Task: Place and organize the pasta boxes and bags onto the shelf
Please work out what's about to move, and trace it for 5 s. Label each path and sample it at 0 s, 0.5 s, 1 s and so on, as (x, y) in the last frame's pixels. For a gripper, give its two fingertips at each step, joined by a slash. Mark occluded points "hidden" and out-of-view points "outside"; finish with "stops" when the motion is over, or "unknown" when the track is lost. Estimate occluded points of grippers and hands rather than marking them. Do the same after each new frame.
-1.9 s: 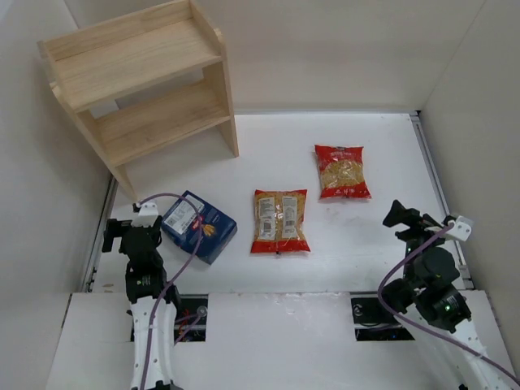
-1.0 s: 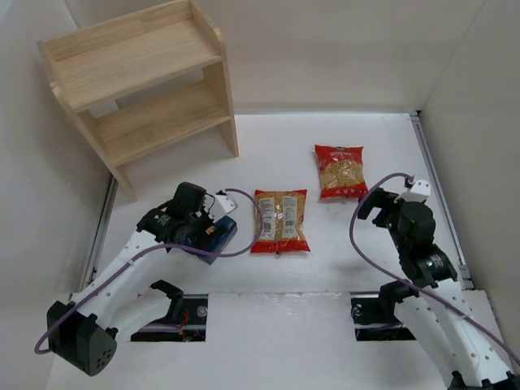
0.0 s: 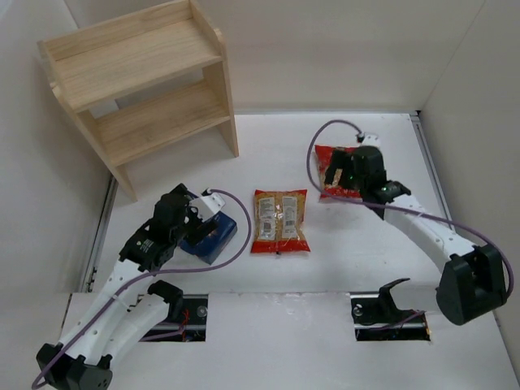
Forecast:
red pasta bag with clear window: (342, 171) (342, 171) (336, 165) (330, 154) (298, 138) (233, 123) (198, 118) (184, 115) (185, 111) stops
robot's left gripper: (176, 200)/(198, 224) (176, 197)/(197, 221) (177, 191)/(197, 216) (175, 189)/(195, 214) (163, 190)/(186, 212) (118, 207)/(148, 219) (107, 217)/(139, 225) (111, 221)/(143, 230) (113, 224)/(144, 232) (115, 225)/(146, 233) (138, 193)/(170, 210)
robot's right gripper: (327, 173)/(354, 177) (333, 168)/(357, 171) (341, 162)/(341, 162) (334, 153)/(335, 153) (316, 133)/(317, 133) (242, 111)/(243, 110) (203, 105)/(204, 105) (193, 106)/(194, 106) (194, 94)/(196, 95) (173, 86)/(198, 84) (241, 127)/(274, 113)

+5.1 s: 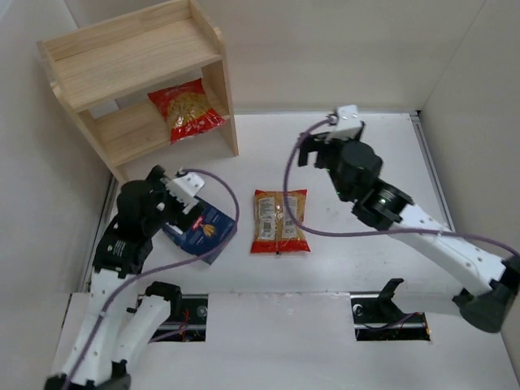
red pasta bag with white labels: (279, 221) (279, 221) (281, 220) (282, 214) (256, 205) (227, 186) (185, 168) (145, 151) (131, 129) stops
robot's left gripper: (169, 183)/(196, 206) (271, 205)/(282, 233) (273, 212)/(289, 232) (288, 216)/(290, 218) (263, 204)/(264, 205) (229, 176)/(230, 177) (187, 160)/(189, 162) (139, 142)/(140, 143) (126, 119)/(128, 120) (117, 107)/(129, 114) (98, 103)/(135, 120)
robot's right gripper: (298, 138)/(332, 131) (375, 171)/(403, 184) (387, 175)/(414, 190) (390, 172)/(417, 186) (396, 169)/(423, 182) (396, 168)/(423, 181) (377, 163)/(404, 173) (367, 156)/(395, 166) (363, 154)/(392, 163) (362, 154)/(391, 162) (317, 158)/(346, 157)

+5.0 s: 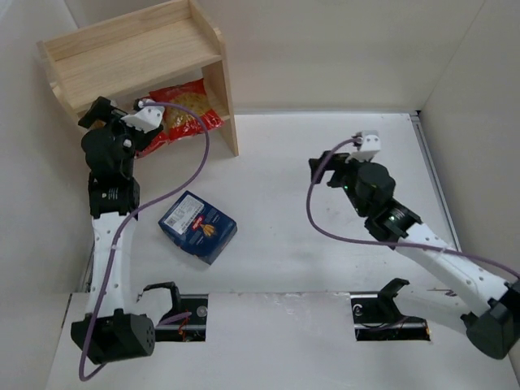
blue Barilla pasta box: (197, 227) (197, 227) (197, 227) (189, 224) (195, 219) (235, 203) (254, 172) (254, 164) (277, 202) (310, 247) (310, 248)
robot's left gripper: (97, 101)/(134, 118) (95, 156)/(135, 164) (85, 187)/(126, 188) (84, 191)/(126, 190) (84, 191)/(126, 191) (136, 185)/(170, 200) (162, 177)/(192, 198) (190, 146)/(209, 186) (224, 164)/(231, 199) (245, 174)/(255, 203) (240, 182)/(251, 214)
robot's right gripper: (310, 159)/(339, 157) (232, 211)/(253, 207) (227, 223)/(246, 236) (215, 222)/(233, 239) (213, 223)/(217, 227) (257, 193)/(262, 195) (276, 156)/(283, 156) (263, 153)/(269, 147) (272, 160)/(277, 154) (285, 169)/(299, 160) (306, 217)/(330, 200)

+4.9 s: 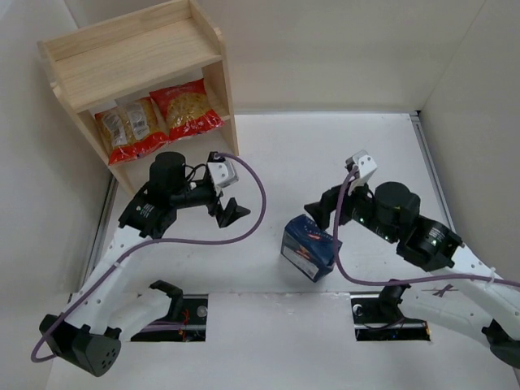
blue Barilla pasta box: (310, 248) (310, 248) (310, 247) (307, 242) (307, 227) (322, 197) (320, 175) (307, 168) (298, 166) (292, 164) (287, 160)
robot's left gripper: (239, 180)/(251, 211) (239, 184)/(251, 216) (239, 185)/(251, 218) (237, 186)/(248, 219) (219, 182)/(235, 214) (218, 180)/(237, 212) (284, 173)/(279, 200) (290, 166)/(284, 190) (283, 158)/(279, 174) (275, 158)/(272, 172) (270, 153)/(268, 167)
robot's right gripper: (306, 204)/(331, 188) (299, 248)/(320, 228) (300, 252)/(322, 230) (297, 247)/(311, 233) (301, 233)/(316, 225) (331, 192)/(338, 201) (325, 175)/(328, 187) (318, 164)/(319, 176) (312, 164)/(311, 176) (308, 159)/(305, 177) (321, 159)/(319, 178)

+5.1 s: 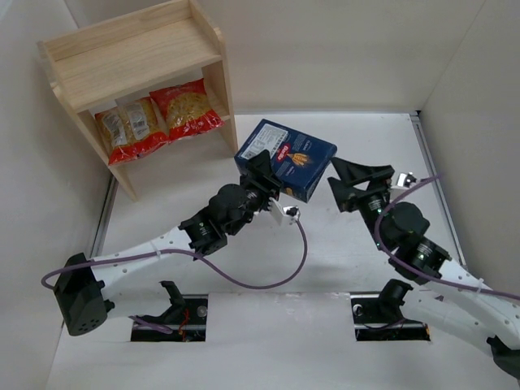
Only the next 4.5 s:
blue Barilla pasta box: (285, 159) (277, 139) (239, 95) (158, 43) (126, 42) (125, 41) (124, 49) stops
robot's left gripper: (268, 152)/(266, 166) (255, 133)/(254, 147) (238, 85)/(238, 99) (129, 44)/(134, 63) (103, 49)/(111, 68) (87, 28)/(111, 65) (96, 40)/(123, 77) (99, 35)/(123, 70) (168, 128)/(187, 155) (159, 221)/(183, 240)
robot's right gripper: (335, 157)/(331, 176) (357, 161)/(363, 179) (358, 164)/(368, 180) (353, 164)/(366, 180) (353, 171)/(366, 185) (352, 172)/(365, 186) (349, 172)/(363, 186) (357, 173)/(368, 186) (333, 209)/(360, 216) (342, 223)/(370, 229)

